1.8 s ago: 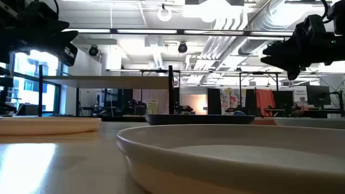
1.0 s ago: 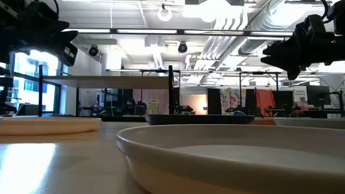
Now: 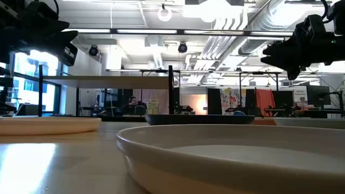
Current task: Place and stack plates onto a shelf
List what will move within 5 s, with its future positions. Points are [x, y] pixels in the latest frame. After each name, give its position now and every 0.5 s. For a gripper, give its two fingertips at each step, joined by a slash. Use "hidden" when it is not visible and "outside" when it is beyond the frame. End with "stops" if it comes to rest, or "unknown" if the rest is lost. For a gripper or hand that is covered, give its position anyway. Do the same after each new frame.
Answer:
robot's left gripper: [77, 33]/[69, 27] [77, 33]/[69, 27] [77, 33]/[69, 27] [89, 42]/[85, 35] [95, 35]/[93, 29] [94, 34]/[93, 27] [86, 9]/[84, 2] outside outside [106, 0]/outside [107, 8]/[107, 1]
robot's right gripper: [262, 54]/[261, 60] [262, 54]/[261, 60] [262, 54]/[261, 60] [262, 54]/[261, 60] [262, 54]/[261, 60] [261, 44]/[260, 51] [271, 10]/[268, 18] outside/[264, 7] [235, 16]/[235, 20] [219, 43]/[219, 45] [214, 82]/[213, 83]

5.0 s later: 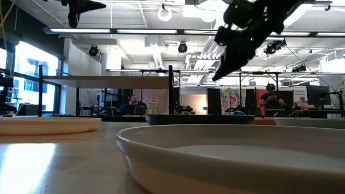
magenta plate: hidden hidden hidden hidden hidden [220, 118] [221, 103] [214, 74] [206, 43] [198, 20] [188, 9]
robot's left gripper: [107, 8]/[107, 1] [109, 18]/[109, 13] [111, 23]/[112, 17] stops
robot's right gripper: [214, 82]/[213, 83] [217, 110]/[214, 108] [218, 122]/[215, 119] [219, 125]/[217, 122] [220, 125]/[220, 124] [223, 121]/[223, 121] [221, 98]/[221, 98] [216, 72]/[216, 72] [204, 35]/[204, 35] [194, 9]/[194, 9] outside

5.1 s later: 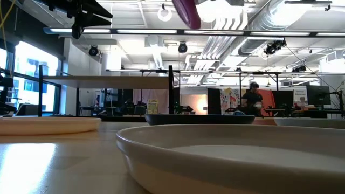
magenta plate: [186, 8] [165, 18] [148, 35] [142, 56] [141, 66] [142, 68] [142, 72] stops
robot's left gripper: [112, 23]/[112, 18] [112, 23]/[112, 19] [108, 31]/[109, 27] [107, 33]/[108, 28] [106, 34]/[107, 29] [106, 34]/[107, 29] [106, 34]/[107, 29] [106, 34]/[107, 29] [106, 34]/[107, 30] [105, 32]/[105, 27] [96, 27]/[94, 18]
robot's right gripper: outside outside [142, 23]/[142, 23] [137, 45]/[137, 45] [137, 60]/[137, 60] [139, 63]/[139, 63] [141, 66]/[141, 66] [141, 64]/[141, 63] [153, 43]/[153, 43] [184, 41]/[184, 43] [197, 31]/[196, 34]

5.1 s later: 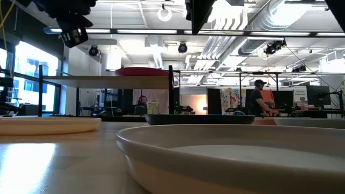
pale pink plate: hidden hidden hidden hidden hidden hidden hidden hidden hidden [2, 121] [24, 100]
robot's left gripper: [90, 25]/[87, 16] [40, 30]/[30, 17] outside outside outside outside outside outside outside outside outside
robot's right gripper: [197, 30]/[197, 33] [220, 16]/[217, 21] [226, 4]/[222, 9] [225, 1]/[221, 6] [224, 1]/[221, 6] [224, 1]/[220, 6] [223, 1]/[219, 6] [223, 1]/[219, 6] [223, 1]/[219, 6] [224, 1]/[220, 6] [222, 14]/[218, 17]

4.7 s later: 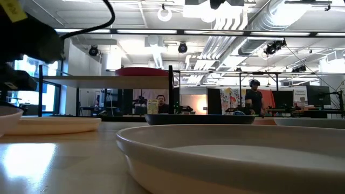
pale pink plate: [2, 121] [39, 87] [76, 53] [118, 51] [129, 55] [131, 49] [138, 46] [145, 41] [149, 37] [150, 37] [152, 37]
robot's left gripper: outside [28, 93]/[28, 93] [77, 63]/[77, 63] [103, 59]/[103, 59] [110, 54]/[110, 54] [110, 49]/[110, 49] [115, 47]/[115, 47] [123, 43]/[123, 43] [128, 39]/[128, 39] [128, 39]/[128, 39] [129, 38]/[131, 36]
robot's right gripper: [222, 6]/[218, 10] [220, 15]/[216, 18] [213, 8]/[211, 10] [195, 22]/[195, 23] [170, 23]/[171, 24] [162, 19]/[165, 21] [161, 19]/[164, 22] [164, 24]/[168, 26] [168, 27]/[171, 29] [170, 29]/[170, 29] [170, 29]/[170, 29]

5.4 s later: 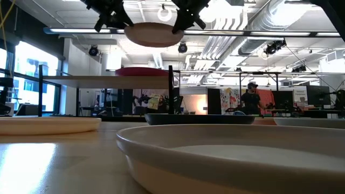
pale pink plate: [154, 35] [160, 36] [153, 48] [146, 60] [142, 67] [142, 68] stops
robot's left gripper: [130, 29]/[133, 26] [129, 27]/[132, 24] [129, 27]/[132, 24] [128, 29]/[131, 26] [127, 31]/[130, 28] [127, 31]/[130, 29] [127, 31]/[130, 29] [121, 41]/[124, 38] [119, 42]/[121, 38] [114, 39]/[115, 34] [111, 37]/[112, 33]
robot's right gripper: [173, 33]/[173, 33] [177, 36]/[177, 36] [170, 51]/[170, 51] [164, 59]/[164, 59] [163, 66]/[163, 66] [161, 65]/[163, 66] [159, 62]/[163, 65] [178, 44]/[181, 51] [194, 46]/[196, 51] [197, 50]/[198, 54] [204, 82]/[206, 84]

